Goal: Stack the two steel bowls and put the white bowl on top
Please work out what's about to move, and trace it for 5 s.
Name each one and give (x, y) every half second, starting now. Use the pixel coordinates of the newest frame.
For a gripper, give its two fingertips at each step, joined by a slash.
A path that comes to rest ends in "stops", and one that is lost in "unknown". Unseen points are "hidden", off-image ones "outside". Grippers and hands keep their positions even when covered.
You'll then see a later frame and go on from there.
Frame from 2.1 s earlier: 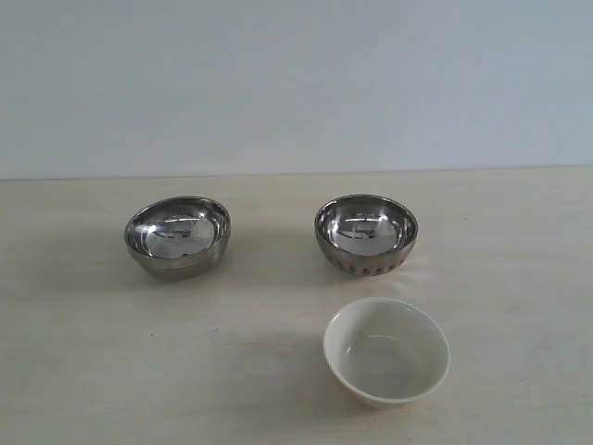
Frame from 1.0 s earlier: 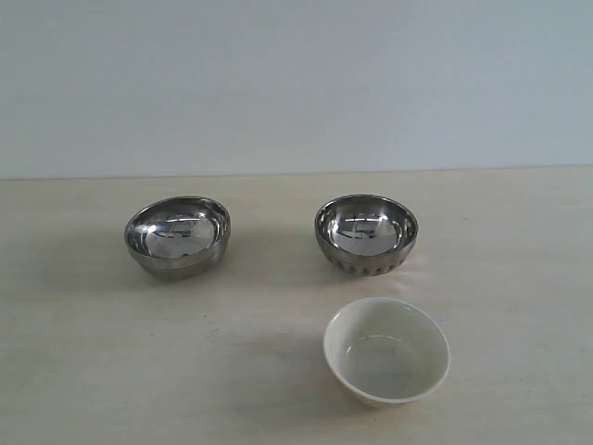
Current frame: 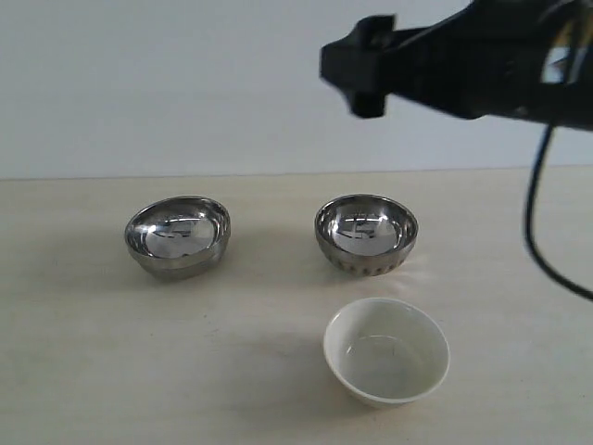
smooth steel bowl: (178, 238) (178, 238) (178, 238) (179, 240) (182, 246) (185, 251) (197, 273) (220, 319) (232, 327) (233, 333) (236, 337)
robot's right gripper: (325, 64)/(427, 56) (205, 175)/(290, 174) (168, 214)/(245, 211) (166, 229)/(237, 231) (186, 242)/(226, 244) (212, 245)/(213, 245) (269, 257)/(269, 257) (269, 304)/(270, 304) (286, 301)/(287, 301) (284, 300)/(284, 300) (288, 306)/(290, 306)

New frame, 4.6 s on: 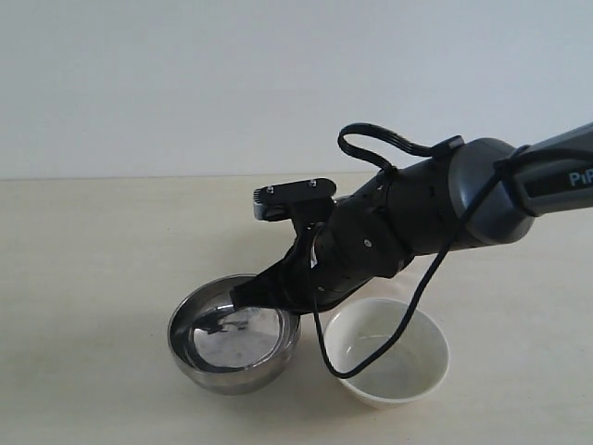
dimpled steel bowl: (366, 235) (366, 235) (366, 235) (366, 235) (365, 234) (363, 222) (278, 242) (234, 289) (233, 314) (235, 319) (237, 321)
robot's right gripper: (286, 303)/(286, 302) (284, 307)/(294, 305) (261, 235)/(307, 231) (382, 203)/(425, 208) (389, 244)/(418, 248) (403, 225)/(407, 225) (324, 213)/(328, 213) (277, 280)/(281, 279) (279, 300)/(283, 299) (252, 305)/(294, 299) (276, 260)/(283, 259)

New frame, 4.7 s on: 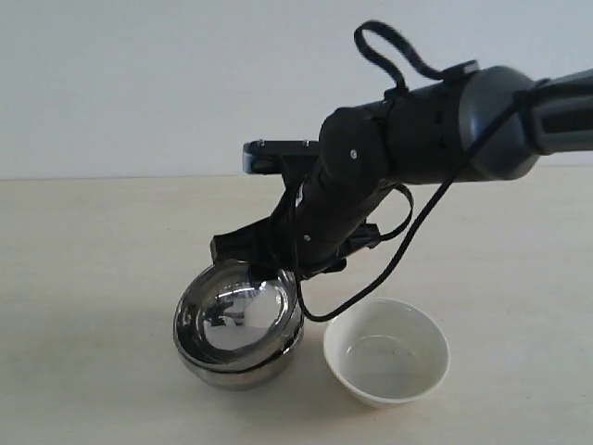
white bowl: (386, 352) (386, 352) (386, 352) (386, 352) (386, 352) (386, 352) (386, 352) (386, 352) (386, 352) (374, 357) (386, 311)
robot's right gripper: (247, 277)/(290, 272) (293, 286)/(293, 286) (296, 302)/(296, 302) (282, 277)/(282, 277) (306, 284)/(306, 284) (453, 295)/(453, 294) (410, 344)/(468, 323) (408, 331)/(452, 323) (402, 359)/(446, 352) (418, 354)/(421, 353) (436, 287)/(437, 287)

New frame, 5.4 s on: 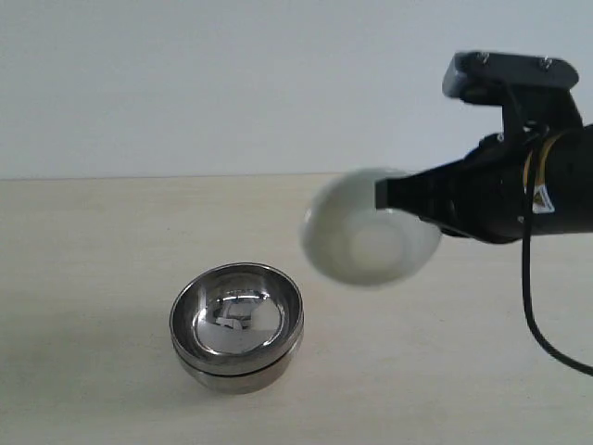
dimpled steel bowl: (236, 323) (236, 323) (234, 326) (232, 330) stops
white bowl: (371, 227) (235, 273) (232, 298) (229, 324) stops
robot's right gripper: (424, 204)/(424, 204) (291, 254)/(292, 254) (279, 284)/(280, 284) (278, 299)/(278, 299) (267, 294)/(277, 293) (243, 276)/(283, 269) (287, 313)/(288, 313) (281, 323)/(281, 323) (272, 308)/(272, 308) (187, 348)/(188, 348) (178, 348)/(178, 348)

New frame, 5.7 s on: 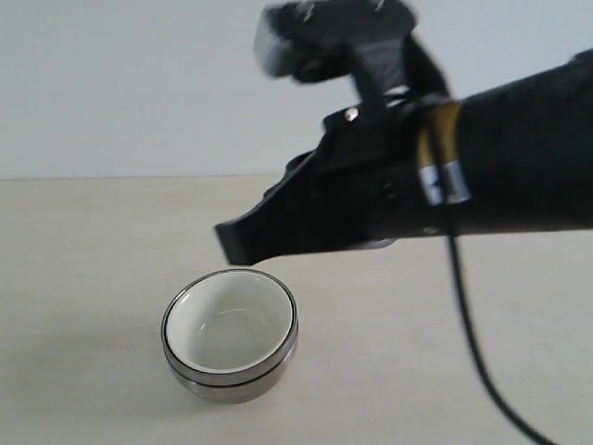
robot's right gripper: (273, 197)/(273, 197) outside outside outside outside outside outside outside outside outside outside

